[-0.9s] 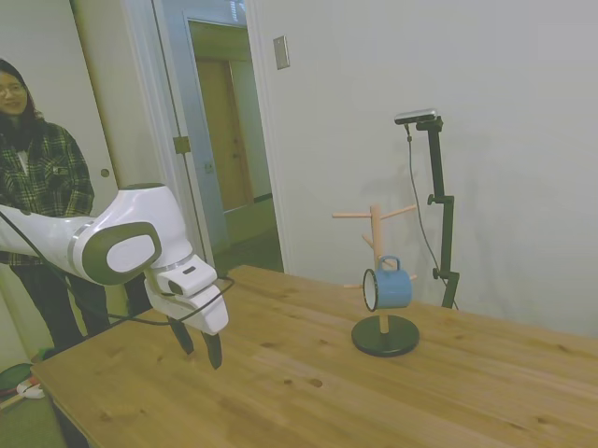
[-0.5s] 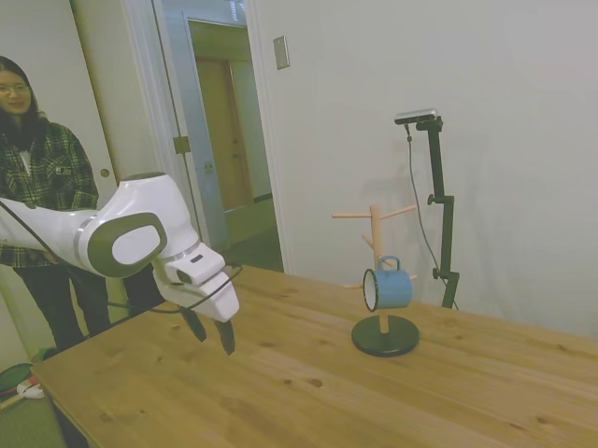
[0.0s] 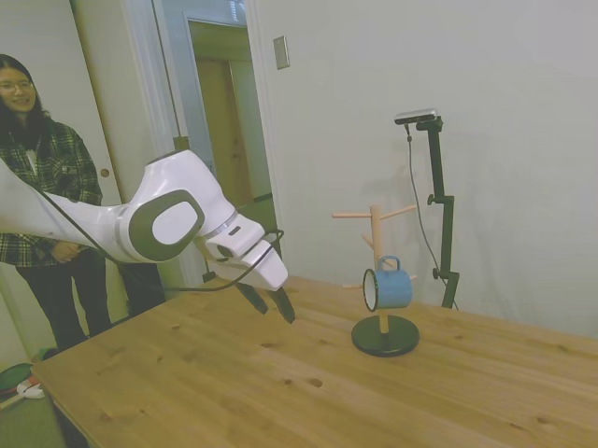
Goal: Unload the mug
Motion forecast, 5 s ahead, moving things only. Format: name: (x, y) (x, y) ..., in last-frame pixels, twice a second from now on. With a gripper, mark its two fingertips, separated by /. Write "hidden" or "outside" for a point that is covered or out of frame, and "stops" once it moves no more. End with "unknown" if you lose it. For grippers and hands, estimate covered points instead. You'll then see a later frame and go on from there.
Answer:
gripper: (294, 318)/(269, 309) (321, 314)/(297, 306) (372, 308)/(348, 299) (396, 300)/(372, 291) (409, 299)/(385, 291) (421, 304)/(397, 295) (428, 304)/(404, 295) (421, 300)/(406, 294) (412, 296)/(409, 295) (407, 289)/(407, 289) (398, 286)/(398, 286)

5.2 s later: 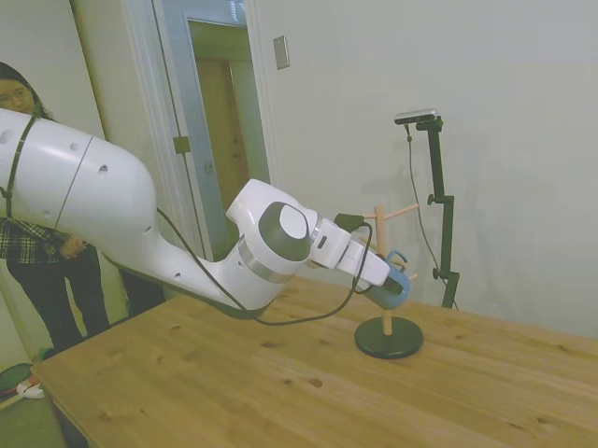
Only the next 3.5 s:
blue mug: (385, 282) (398, 308) (263, 302) (257, 339) (279, 352) (287, 364) (290, 368) (292, 370)
gripper: (398, 287)/(398, 287) (410, 316)/(410, 316) (276, 310)/(276, 310) (275, 347)/(275, 347) (296, 359)/(296, 359) (304, 372)/(304, 372) (305, 379)/(305, 379) (306, 380)/(305, 379)

